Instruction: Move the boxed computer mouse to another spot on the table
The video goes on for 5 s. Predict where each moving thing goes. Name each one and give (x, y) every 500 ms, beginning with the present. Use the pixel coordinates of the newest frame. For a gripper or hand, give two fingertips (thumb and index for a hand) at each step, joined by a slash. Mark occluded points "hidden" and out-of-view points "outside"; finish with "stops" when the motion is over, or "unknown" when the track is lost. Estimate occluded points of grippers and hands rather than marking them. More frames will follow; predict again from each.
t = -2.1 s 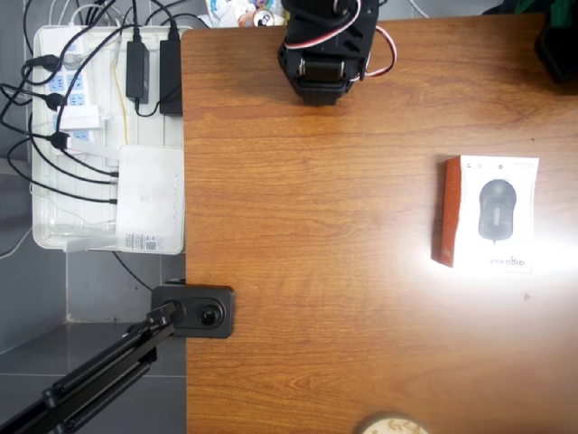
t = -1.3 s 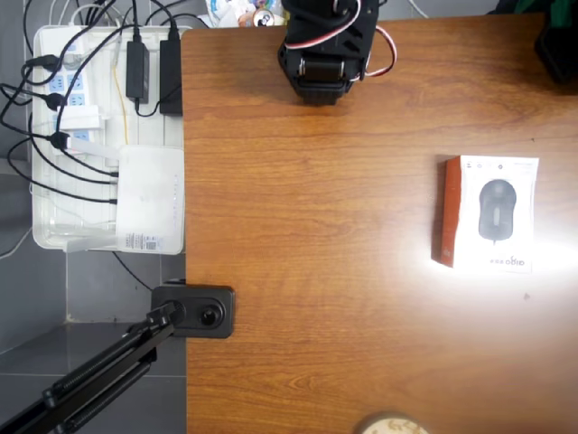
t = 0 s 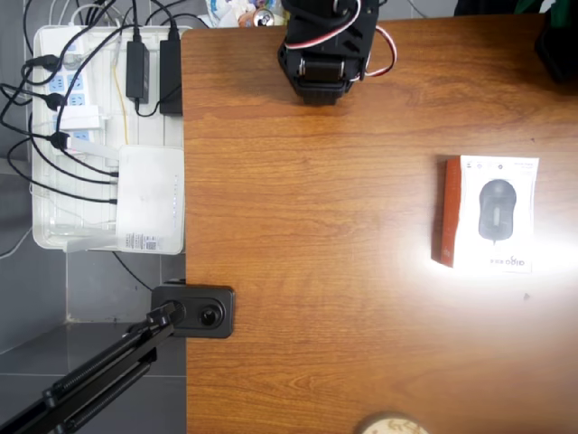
white and orange mouse box: (491, 213) (491, 213) (491, 213) (491, 213) (491, 213) (491, 213) (490, 215) (486, 234) (350, 229) (228, 193) (246, 171)
black robot gripper: outside outside outside outside (502, 248)/(576, 245) (458, 192)/(562, 205) (445, 183)/(538, 201) (447, 197)/(529, 214) (345, 195)/(378, 235) (249, 162)/(241, 224) (266, 141)/(259, 205)

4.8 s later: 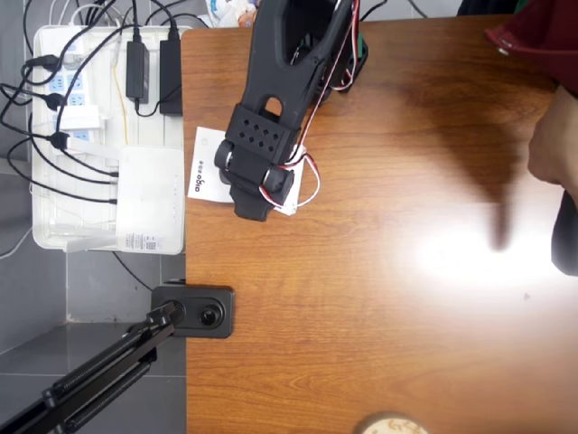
white and orange mouse box: (247, 170) (246, 174) (240, 179) (241, 208) stops
black robot gripper: (266, 140)/(258, 204) (266, 142)/(260, 206) (262, 147)/(258, 211) (260, 173)/(263, 239) (258, 210)/(263, 272) (285, 363)/(297, 367) outside outside outside outside outside
human hand: (576, 199)/(556, 182) (576, 197)/(559, 181) (576, 181)/(567, 174) (576, 169)/(566, 167) outside outside outside outside outside outside outside

